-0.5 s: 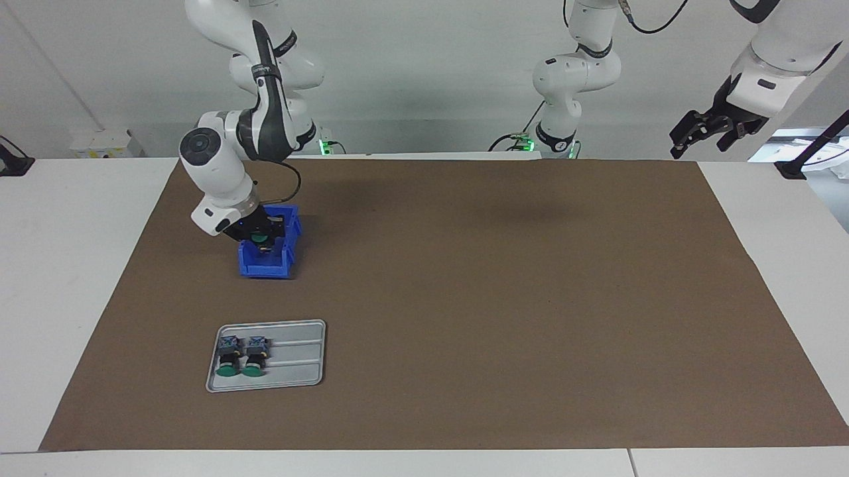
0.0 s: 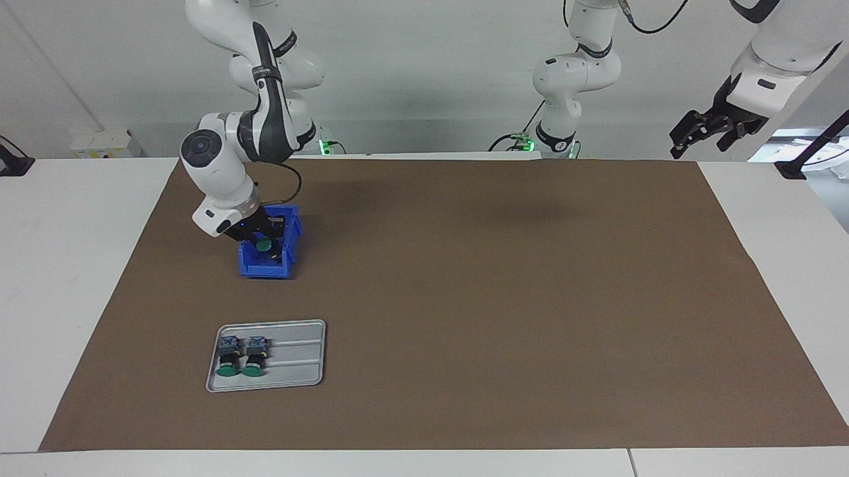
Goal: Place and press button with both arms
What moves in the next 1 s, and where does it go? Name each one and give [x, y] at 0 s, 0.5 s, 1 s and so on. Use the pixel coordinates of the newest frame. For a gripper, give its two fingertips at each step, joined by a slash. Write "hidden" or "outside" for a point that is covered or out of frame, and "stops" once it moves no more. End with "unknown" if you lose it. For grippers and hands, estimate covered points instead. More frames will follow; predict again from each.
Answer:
robot's right gripper: [258, 245]/[276, 244] [243, 243]/[272, 240] [216, 223]/[260, 218]

